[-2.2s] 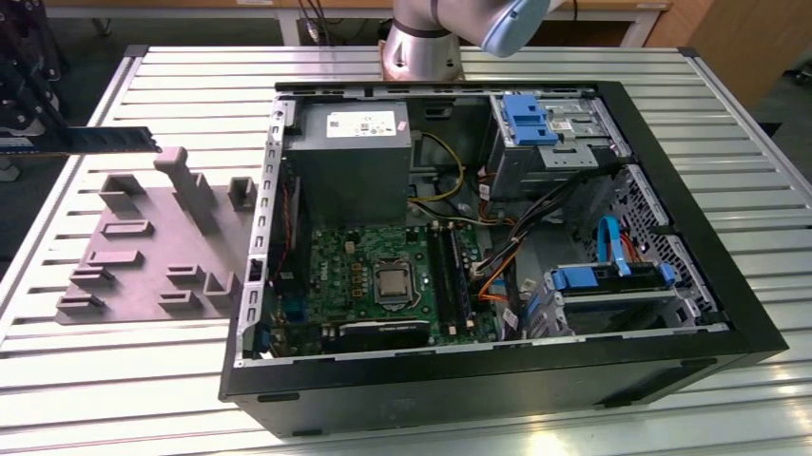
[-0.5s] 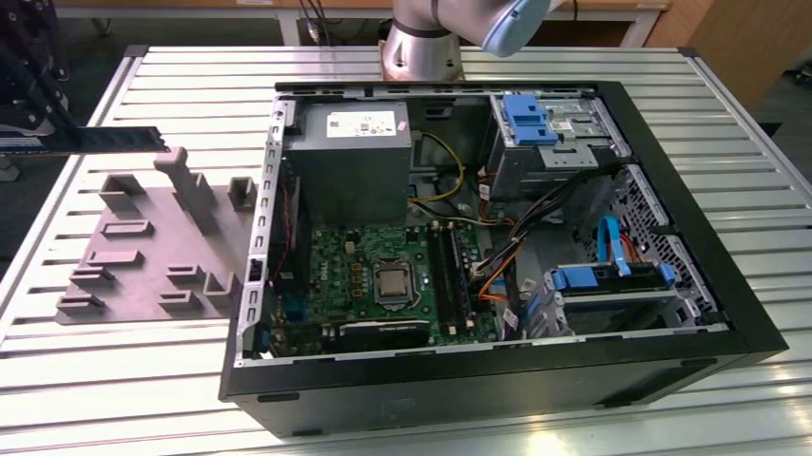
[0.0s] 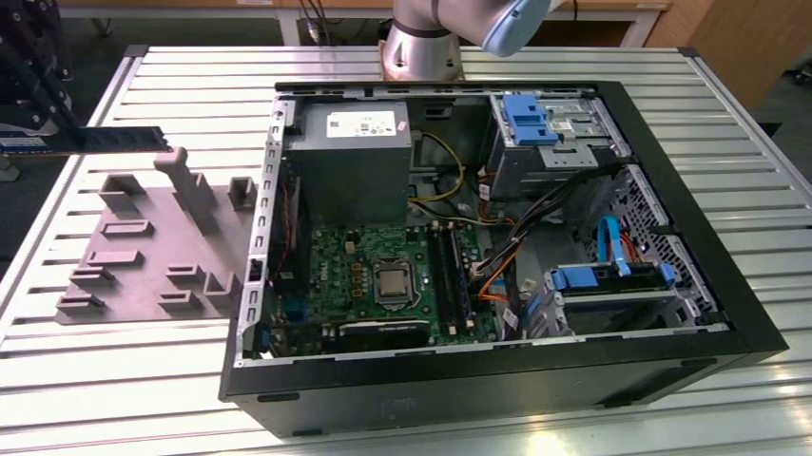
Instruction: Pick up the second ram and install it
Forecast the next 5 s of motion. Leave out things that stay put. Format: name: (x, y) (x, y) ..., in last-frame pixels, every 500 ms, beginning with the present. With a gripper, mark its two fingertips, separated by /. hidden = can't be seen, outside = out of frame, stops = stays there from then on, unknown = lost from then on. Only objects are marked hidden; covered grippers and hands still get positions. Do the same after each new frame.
blue RAM stick: (79, 141) (84, 141) (90, 141) (97, 141) (105, 140) (114, 140) (131, 139) (151, 138) (170, 138) (190, 137) (211, 137)
gripper: (82, 157)/(80, 161) (86, 157)/(84, 161) (92, 157)/(91, 161) (100, 157)/(98, 160) (108, 156)/(106, 160) (115, 156)/(114, 160) (128, 156)/(127, 160) (149, 155)/(147, 159) (170, 155)/(169, 158) (190, 154)/(189, 158) (209, 154)/(208, 157)

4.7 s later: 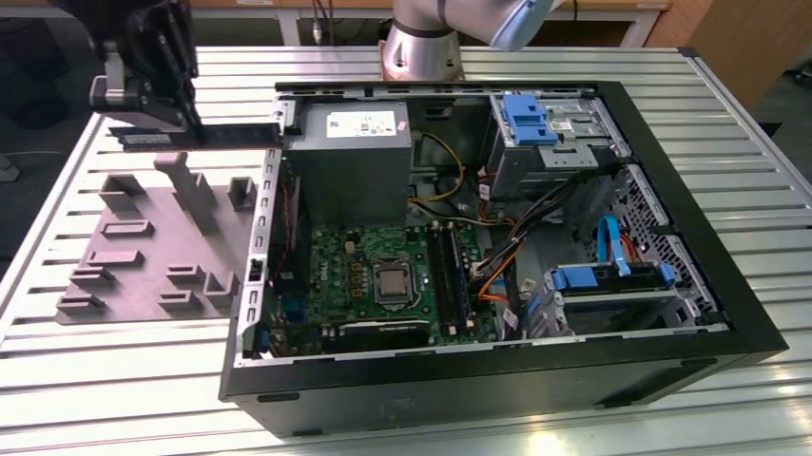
blue RAM stick: (198, 137) (219, 136) (240, 136) (261, 136) (284, 135) (309, 135) (333, 134) (359, 133) (386, 133) (412, 133) (433, 132)
gripper: (198, 154)/(197, 158) (217, 153)/(216, 157) (238, 153)/(237, 156) (259, 152)/(258, 156) (279, 152)/(279, 155) (304, 151)/(304, 154) (328, 150)/(328, 154) (353, 149)/(353, 153) (377, 149)/(377, 152) (402, 148)/(403, 151) (427, 147)/(428, 150)

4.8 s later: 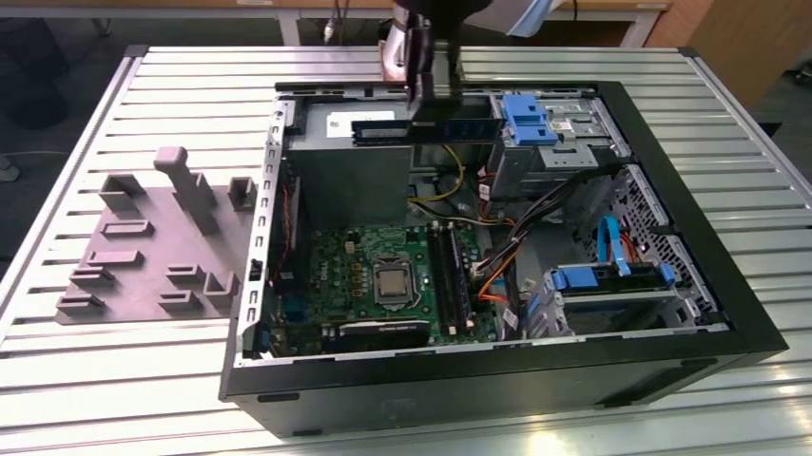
blue RAM stick: (428, 132) (442, 132) (449, 132) stops
gripper: (417, 147)/(418, 151) (436, 147)/(437, 150) (438, 147)/(438, 150) stops

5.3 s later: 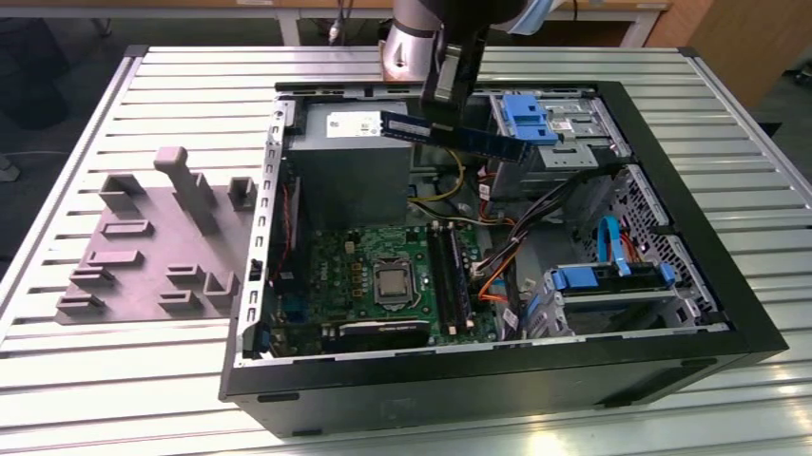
blue RAM stick: (454, 136) (454, 138) (454, 140) (454, 141) (454, 143) (454, 145) (454, 147) (454, 149) stops

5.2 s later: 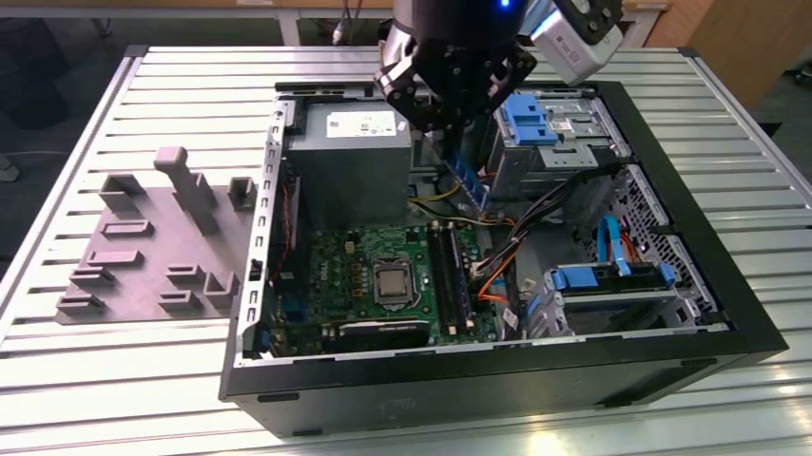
blue RAM stick: (453, 155) (453, 156) (452, 158) (452, 159) (452, 161) (454, 167) (456, 174) (457, 180) (459, 186) (461, 193) (462, 198)
gripper: (447, 162)/(443, 164) (448, 164)/(444, 165) (448, 165)/(444, 166) (448, 166)/(444, 166) (450, 166)/(445, 167) (455, 170)/(451, 170) (458, 176)/(454, 176) (457, 183)/(453, 183) (457, 189)/(453, 189) (460, 195)/(456, 195) (460, 196)/(456, 196)

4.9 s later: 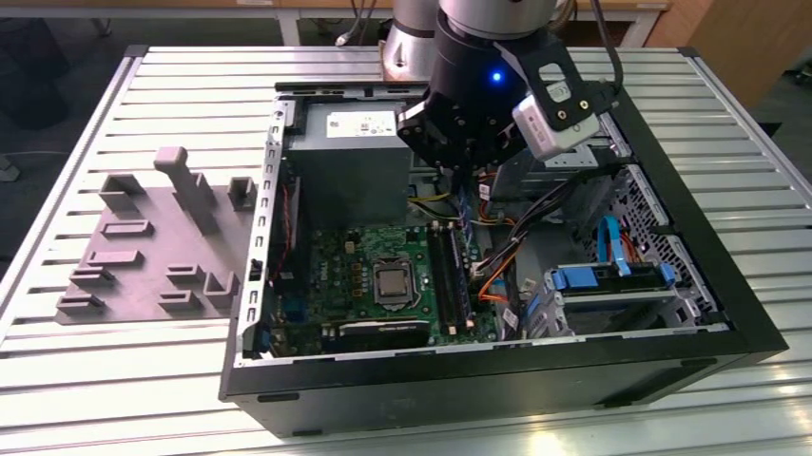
blue RAM stick: (462, 198) (462, 198) (461, 200) (460, 205) (459, 211) (458, 216) (457, 222) (455, 231) (454, 240) (452, 248) (452, 257)
gripper: (460, 196)/(456, 196) (460, 196)/(456, 196) (460, 196)/(456, 196) (460, 196)/(456, 197) (459, 200)/(455, 201) (458, 209)/(454, 209) (456, 216)/(452, 216) (455, 222)/(451, 222) (454, 228)/(450, 228) (452, 235)/(449, 235) (450, 241)/(447, 241)

